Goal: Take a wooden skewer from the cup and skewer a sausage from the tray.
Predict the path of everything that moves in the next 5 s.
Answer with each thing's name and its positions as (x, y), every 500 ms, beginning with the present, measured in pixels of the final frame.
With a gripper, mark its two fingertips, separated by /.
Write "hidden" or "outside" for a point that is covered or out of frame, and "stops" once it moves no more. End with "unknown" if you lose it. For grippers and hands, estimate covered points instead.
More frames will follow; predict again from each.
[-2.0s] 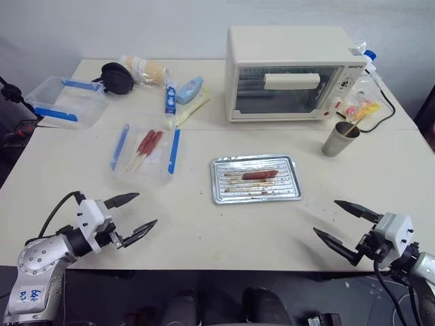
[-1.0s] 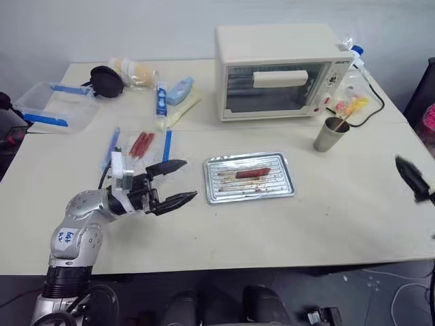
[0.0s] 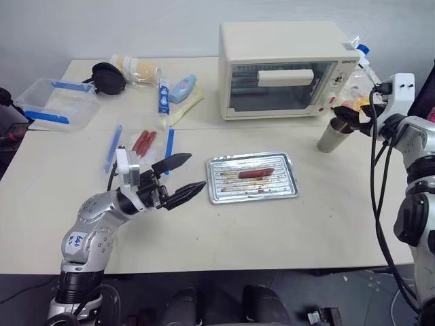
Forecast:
wooden skewer: (343, 126) (341, 121) (342, 92) (306, 86) (244, 129) (237, 133) (230, 136) (228, 138) (156, 163) (124, 170) (144, 172)
left gripper: (192, 154)/(207, 181) (192, 153)/(206, 181) (191, 152)/(206, 180) (200, 146)/(217, 173) (216, 133)/(238, 161) (223, 131)/(243, 151) (230, 135)/(236, 139) (229, 136)/(233, 139) (161, 161)/(165, 163) (127, 169)/(131, 171) (148, 170)/(152, 172)
right gripper: (332, 107)/(338, 117) (341, 105)/(343, 109) (350, 74)/(351, 77) (318, 67)/(318, 70) (260, 107)/(259, 110) (255, 110)/(253, 113) (250, 114)/(249, 117) (259, 131)/(256, 133) (322, 175)/(307, 196) (298, 164)/(288, 194) (246, 158)/(243, 185)

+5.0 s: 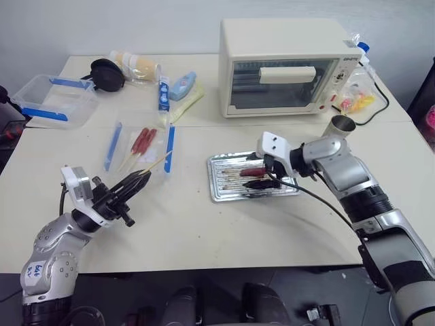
wooden skewer: (144, 172) (147, 173) (149, 174) (165, 183) (183, 195) (190, 199) (191, 200) (189, 202) (190, 200) (193, 200) (195, 200)
red sausage: (257, 172) (257, 175) (256, 174) (251, 178) (245, 184) (242, 187) stops
left gripper: (148, 170)/(152, 172) (153, 169)/(157, 171) (154, 171)/(158, 174) (169, 181)/(172, 184) (186, 192)/(189, 197) (192, 197)/(195, 202) (193, 198)/(196, 203) (192, 199)/(194, 204) (192, 198)/(195, 203) (194, 198)/(197, 204) (196, 198)/(199, 203)
right gripper: (246, 158)/(243, 185) (245, 170)/(244, 180) (246, 170)/(244, 179) (240, 175)/(239, 184) (233, 181)/(233, 190) (230, 185)/(231, 194) (231, 185)/(232, 194) stops

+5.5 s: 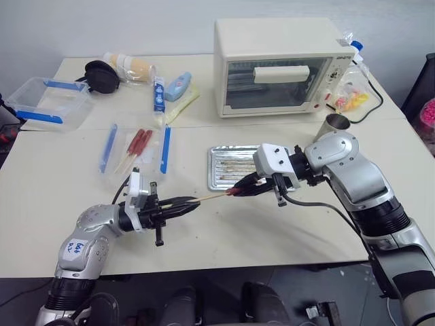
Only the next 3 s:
wooden skewer: (197, 200) (198, 200) (198, 200) (206, 197) (215, 194) (204, 197) (158, 183)
red sausage: (245, 189) (245, 190) (245, 190) (245, 189) (248, 187) (237, 192) (188, 167)
left gripper: (198, 198)/(200, 203) (198, 198)/(201, 203) (198, 198)/(201, 203) (207, 195)/(209, 200) (215, 192)/(217, 196) (206, 195)/(208, 199) (160, 180)/(163, 184)
right gripper: (233, 187)/(234, 196) (233, 188)/(234, 197) (233, 188)/(234, 197) (233, 186)/(234, 196) (235, 184)/(236, 193) (242, 186)/(249, 216) (288, 170)/(282, 208)

